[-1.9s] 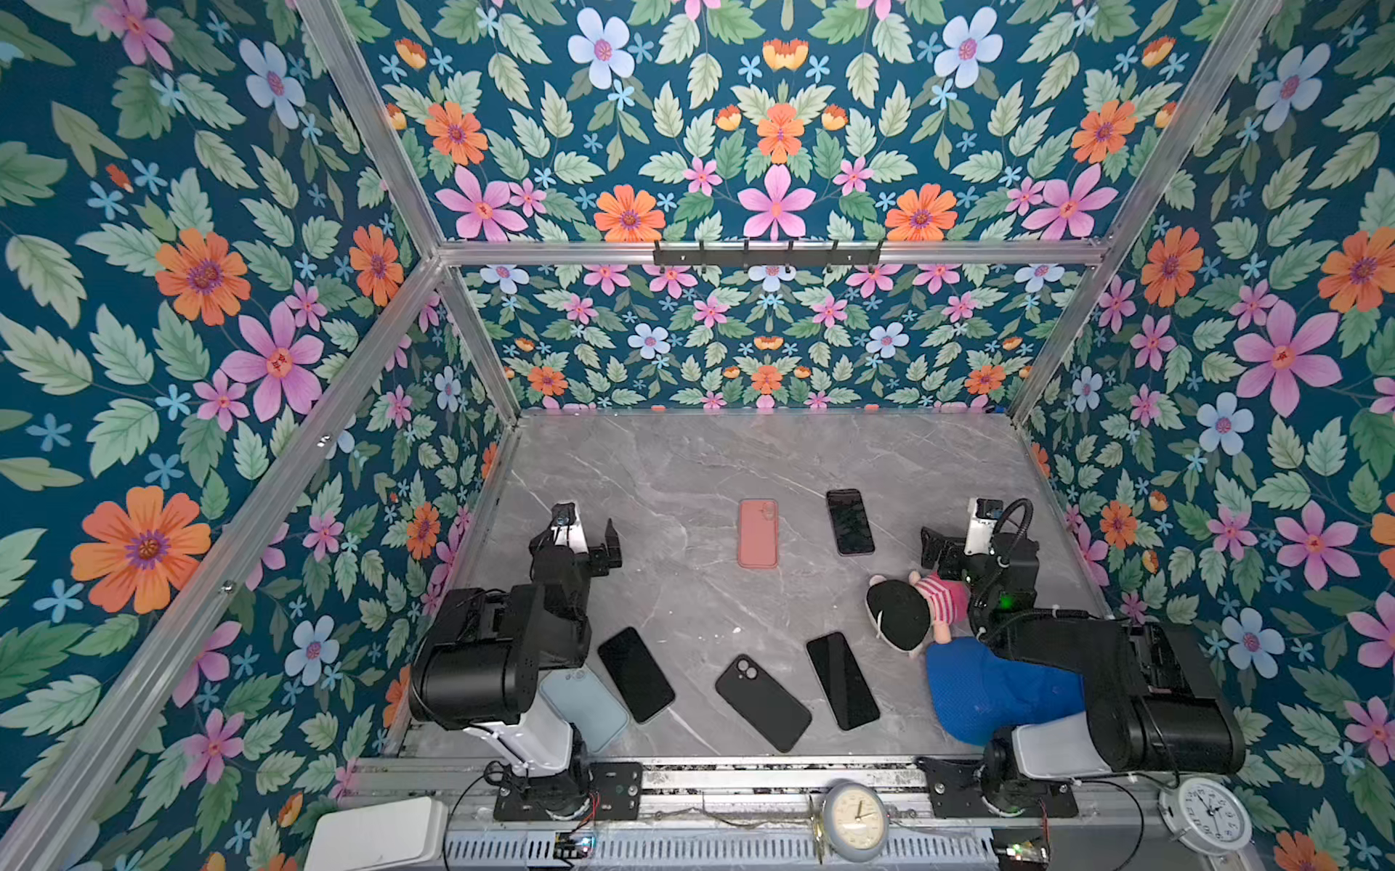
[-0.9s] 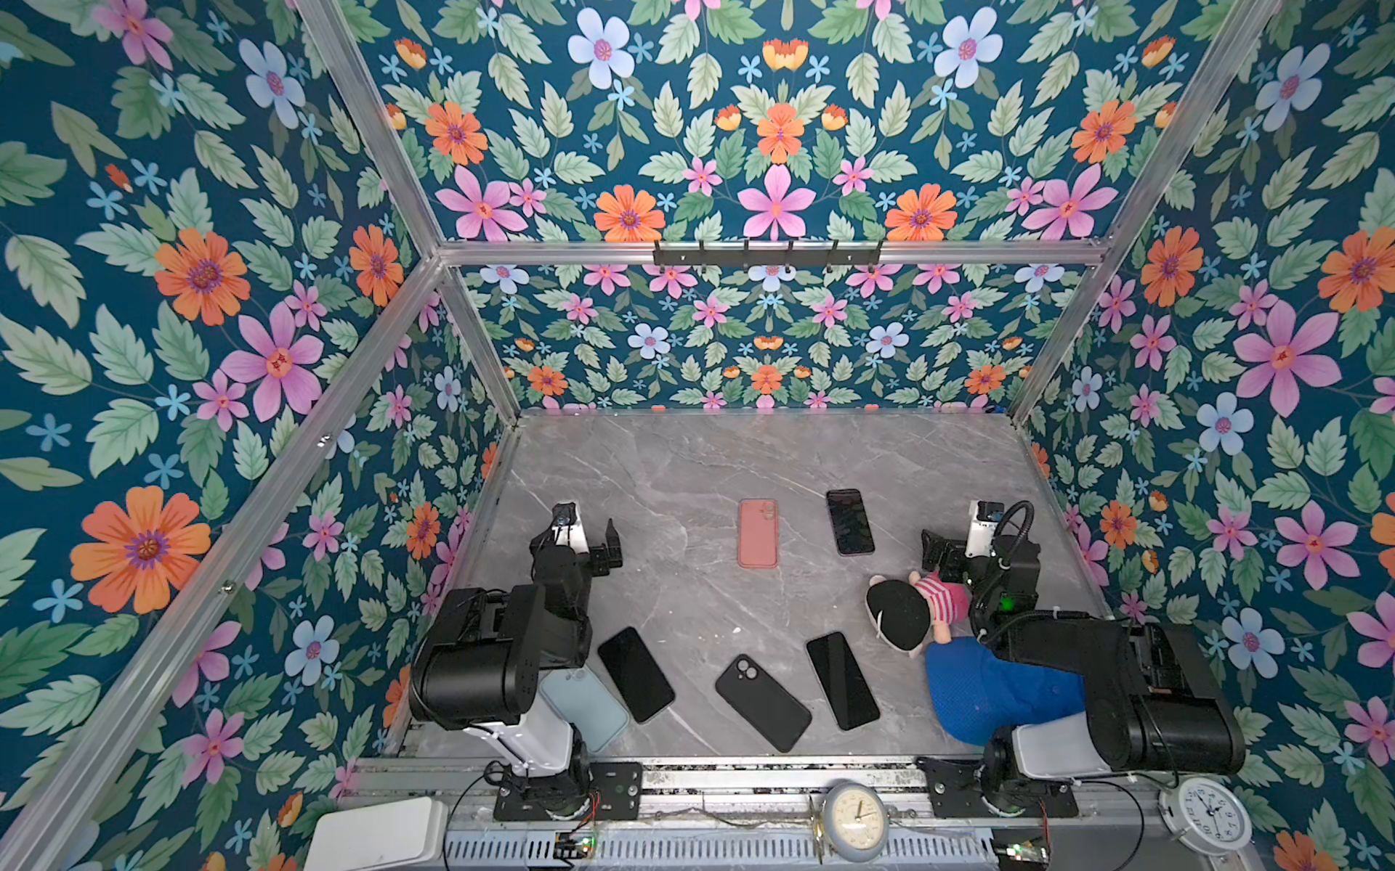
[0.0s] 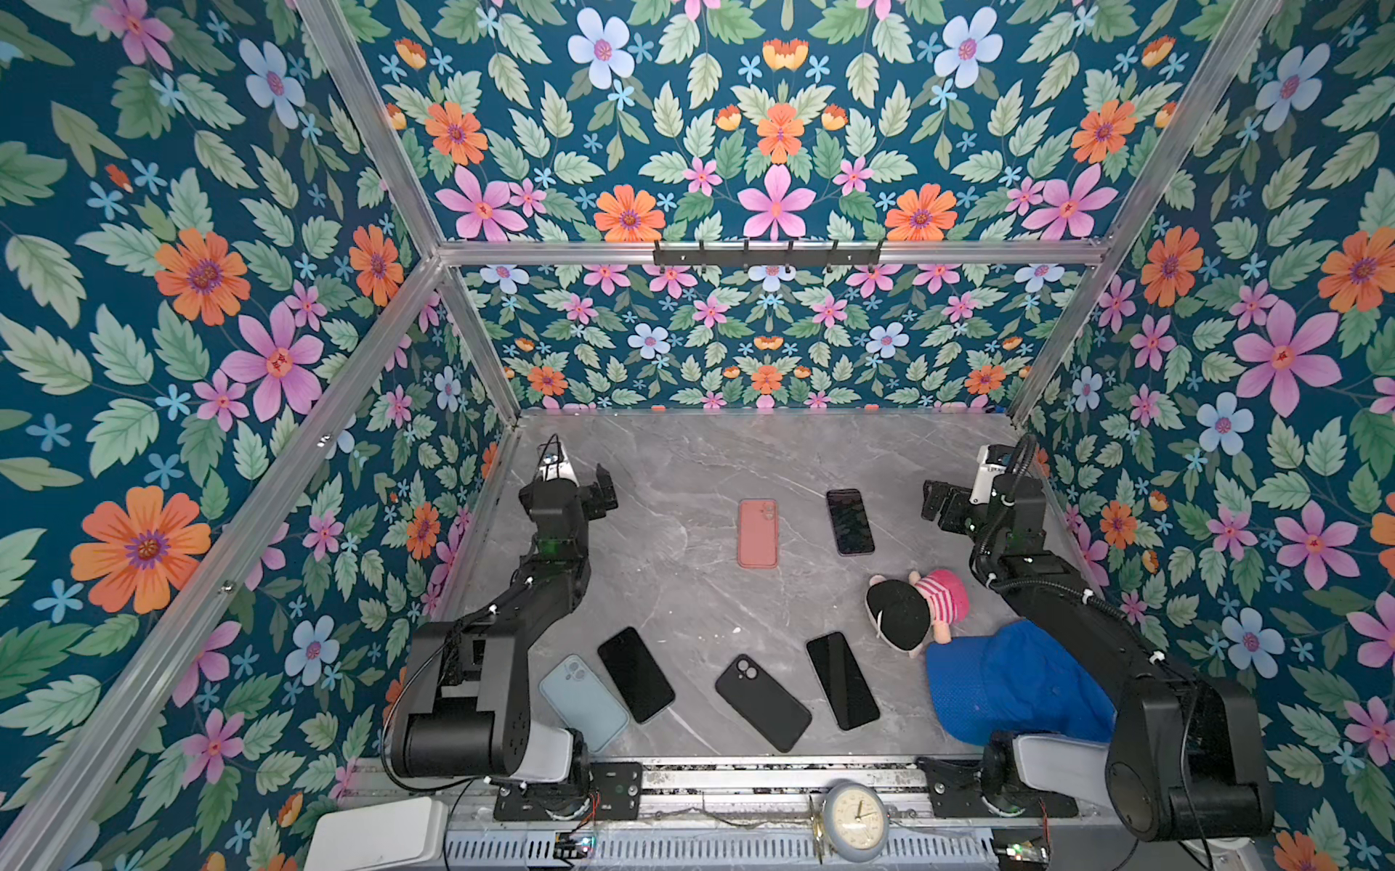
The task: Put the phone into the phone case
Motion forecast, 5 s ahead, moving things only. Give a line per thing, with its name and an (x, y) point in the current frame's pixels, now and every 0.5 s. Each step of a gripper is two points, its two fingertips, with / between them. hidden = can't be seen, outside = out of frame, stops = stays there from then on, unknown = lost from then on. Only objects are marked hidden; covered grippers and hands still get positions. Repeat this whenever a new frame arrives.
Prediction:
robot's left gripper: (543, 478)/(597, 467) (654, 507)/(691, 500) (710, 544)/(736, 534) (730, 560)/(748, 551) (742, 560)/(759, 552) (742, 554)/(764, 544) (736, 535)/(768, 525) (734, 532)/(769, 522) (735, 530)/(770, 519) (726, 511)/(759, 499) (761, 491)/(785, 479)
robot's right gripper: (926, 484)/(976, 494) (834, 512)/(879, 517) (791, 528)/(825, 529) (769, 533)/(788, 536) (764, 533)/(779, 535) (788, 518)/(809, 518) (836, 534)/(874, 532) (835, 540)/(875, 537) (837, 540)/(869, 537) (818, 536)/(849, 534) (807, 543)/(836, 542)

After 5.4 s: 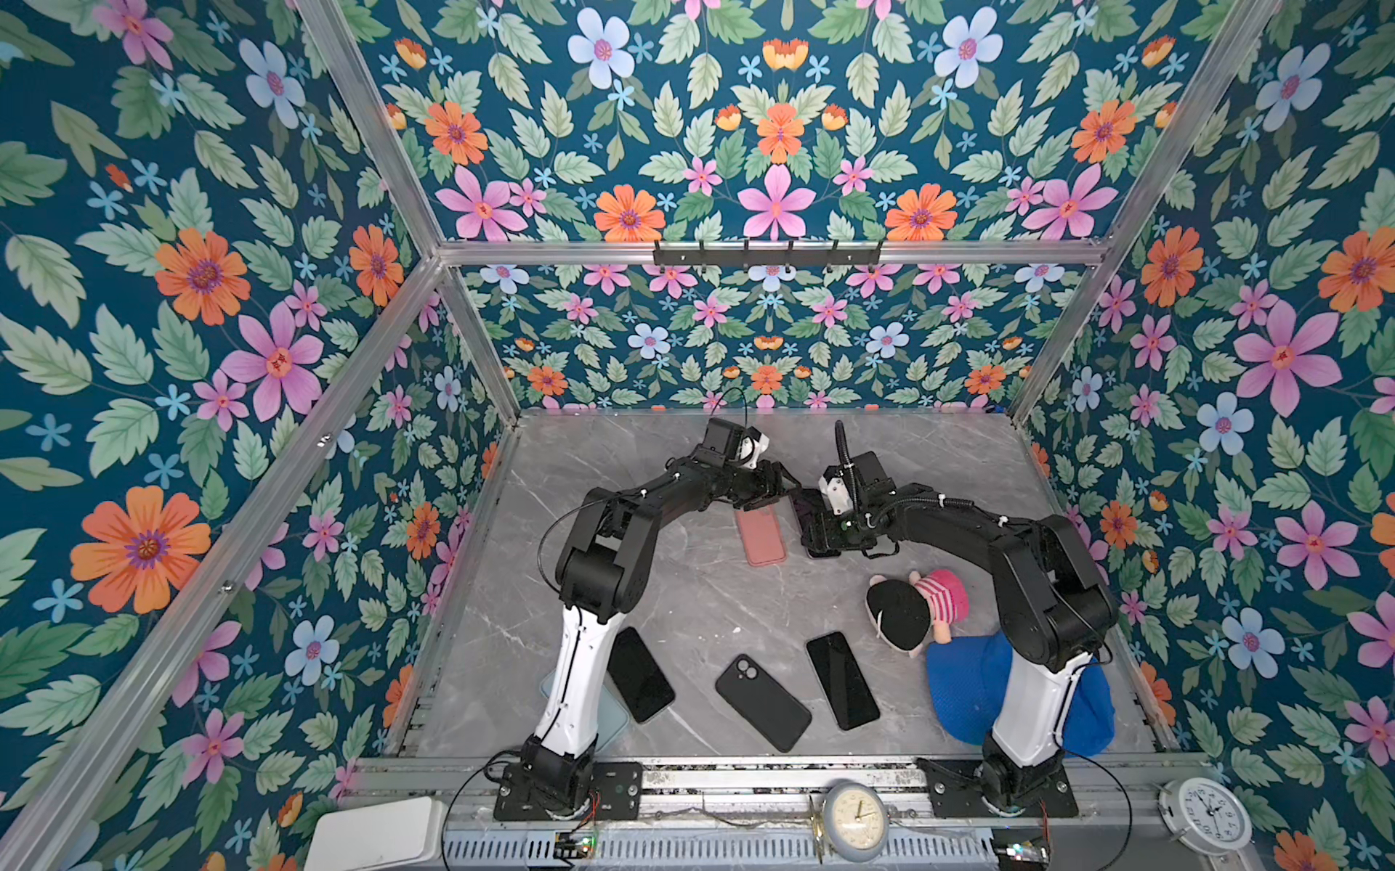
black phone: (815, 520) (813, 519) (813, 523) (802, 525) (802, 490) (802, 479) (802, 468) (802, 468) (807, 482) (811, 501) (814, 513)
robot's left gripper: (779, 495)/(799, 486) (791, 496)/(800, 491) (797, 496)/(799, 495) (789, 498)/(791, 497) (781, 466)/(782, 465) (778, 449)/(779, 447) (776, 449)/(777, 447) (776, 452)/(776, 450) (759, 469)/(766, 457) (736, 466)/(755, 464) (741, 489)/(759, 496)
robot's right gripper: (804, 541)/(834, 539) (800, 539)/(829, 537) (799, 542)/(828, 540) (801, 523)/(836, 524) (828, 497)/(843, 522) (828, 491)/(832, 511) (827, 486)/(828, 497) (826, 484)/(826, 487) (831, 490)/(831, 492) (834, 509)/(835, 511) (836, 518)/(837, 520)

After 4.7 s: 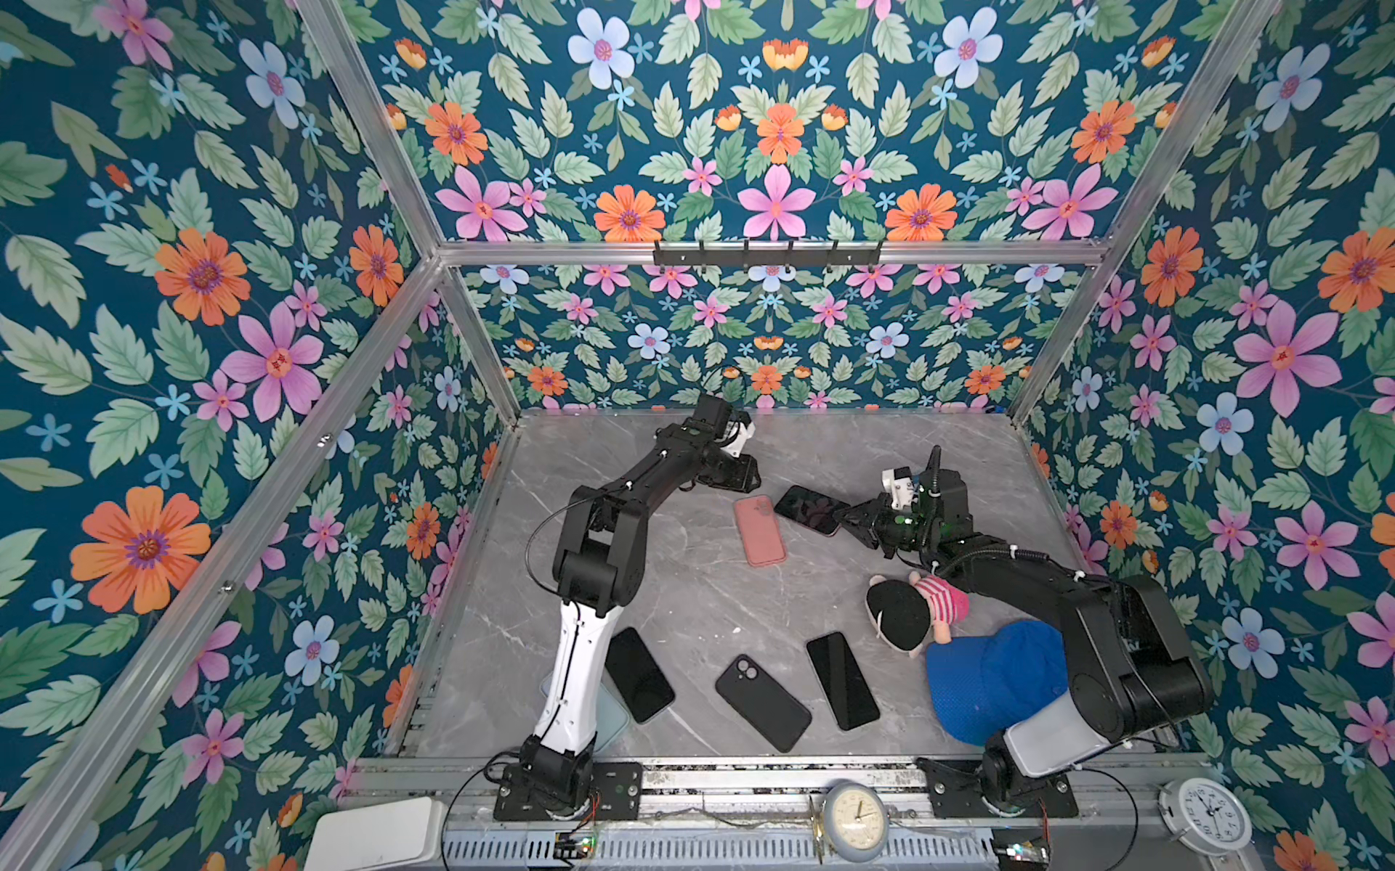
black phone: (813, 510) (815, 516) (817, 515) (807, 510) (783, 510) (773, 521) (762, 525) (758, 526) stops
robot's left gripper: (740, 480)/(759, 482) (742, 492)/(760, 500) (741, 504)/(746, 506) (727, 516)/(727, 516) (717, 525)/(720, 526) (697, 516)/(710, 516) (709, 512)/(725, 508) (716, 518)/(731, 513) stops
robot's right gripper: (835, 513)/(836, 516) (836, 519)/(838, 521) (838, 518)/(839, 520) (830, 515)/(832, 517) (808, 511)/(809, 514) (799, 522)/(800, 524) (788, 522)/(790, 524) (785, 527)/(786, 529) (780, 528)/(781, 530) stops

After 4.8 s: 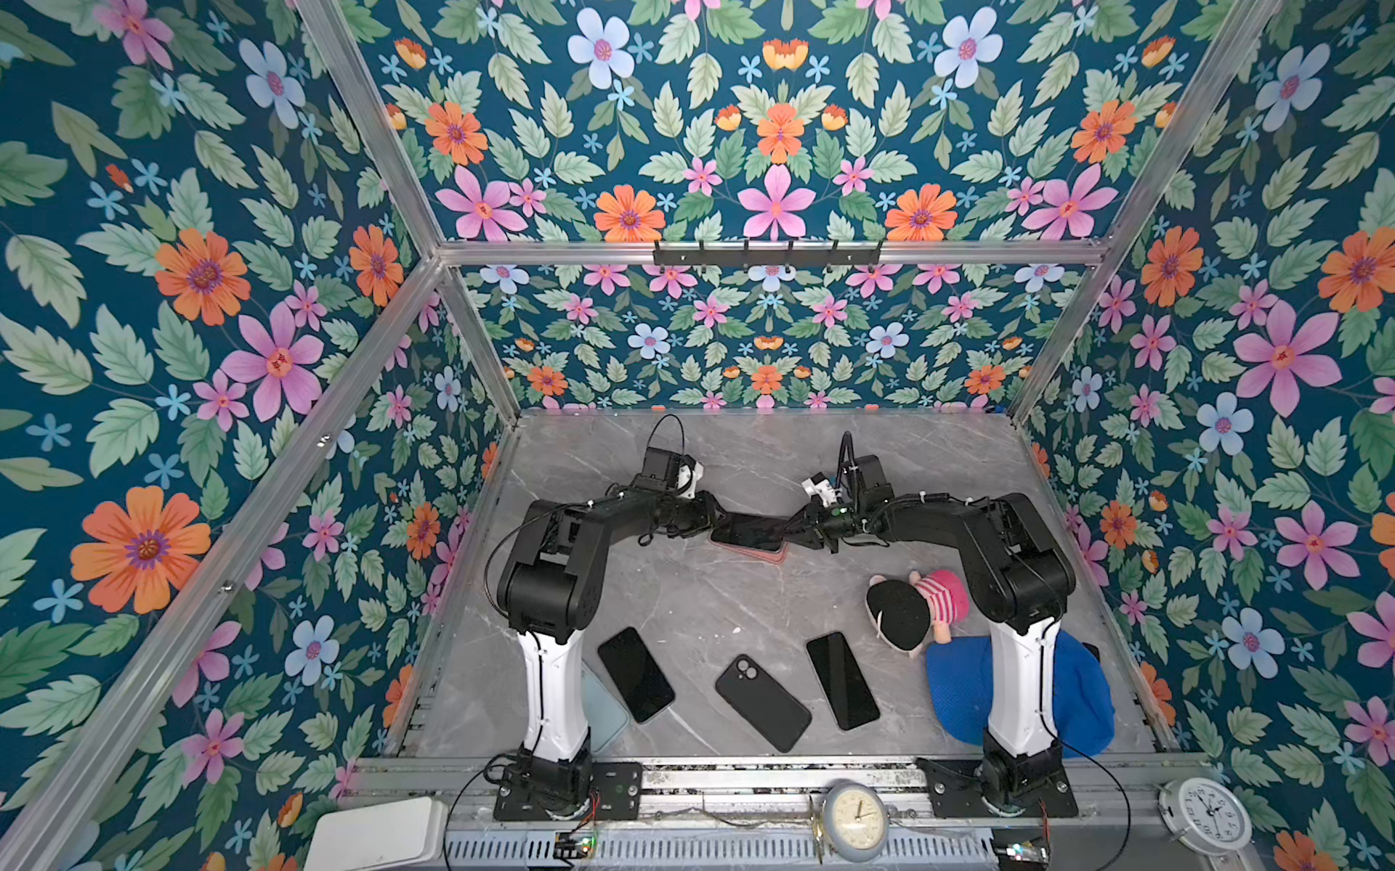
robot's left gripper: (715, 523)/(729, 518) (715, 528)/(729, 523) (710, 532)/(725, 527) (710, 532)/(726, 526) (715, 532)/(729, 526) (720, 533)/(733, 528) (719, 536)/(732, 530) (720, 536)/(732, 531) (721, 535)/(732, 531) (714, 552)/(734, 544) (735, 553)/(752, 546)
robot's right gripper: (777, 533)/(779, 535) (781, 542)/(788, 549) (784, 539)/(800, 549) (791, 547)/(807, 554) (784, 554)/(794, 557) (786, 556)/(792, 558) (791, 560)/(800, 562) (787, 563)/(793, 565) (787, 565)/(791, 567) (789, 536)/(805, 539) (780, 535)/(798, 537)

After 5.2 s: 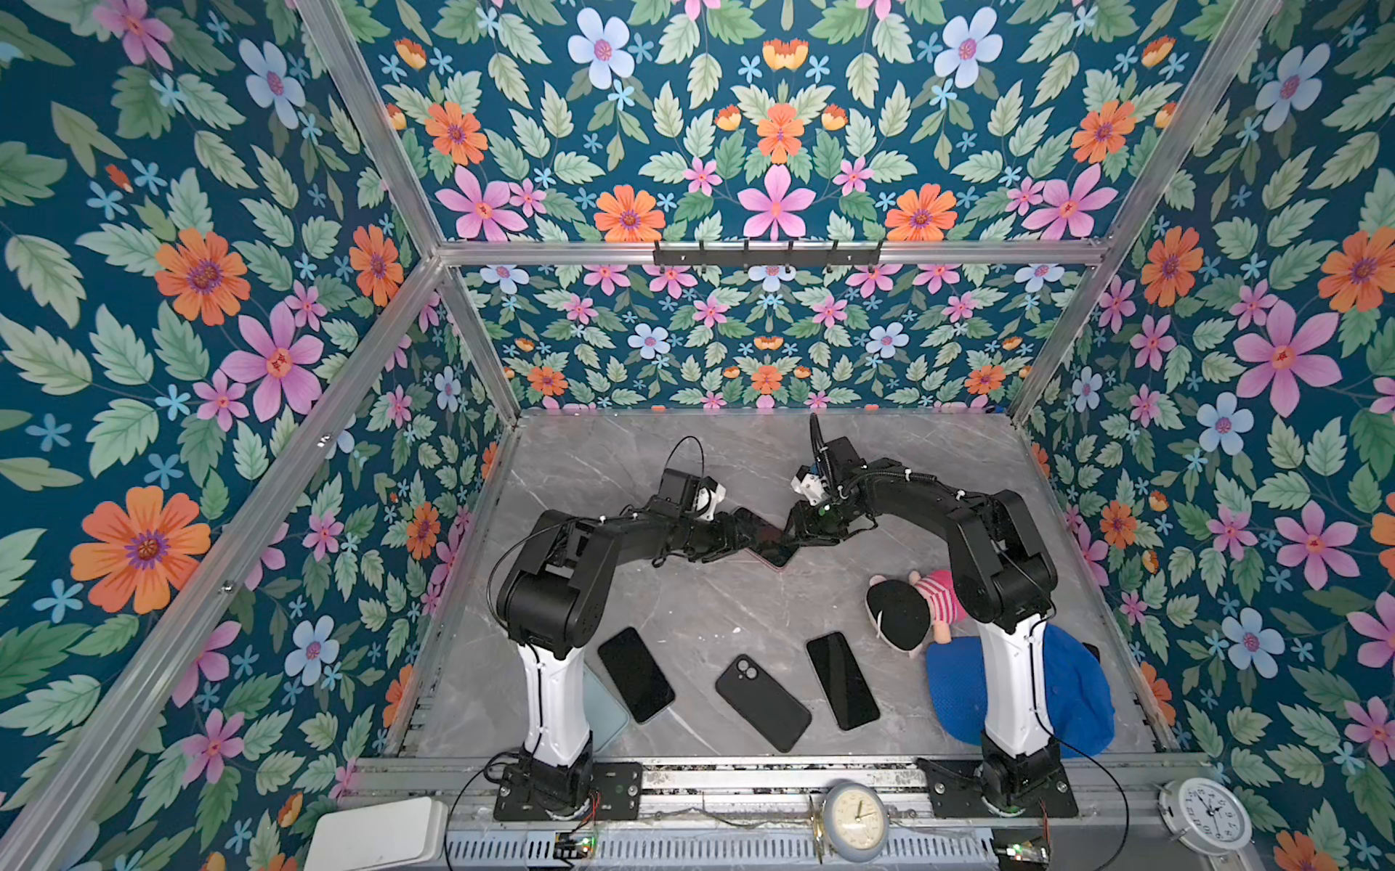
robot's right gripper: (782, 541)/(798, 543) (773, 559)/(786, 561) (775, 563)/(789, 566) (770, 565)/(785, 568) stops

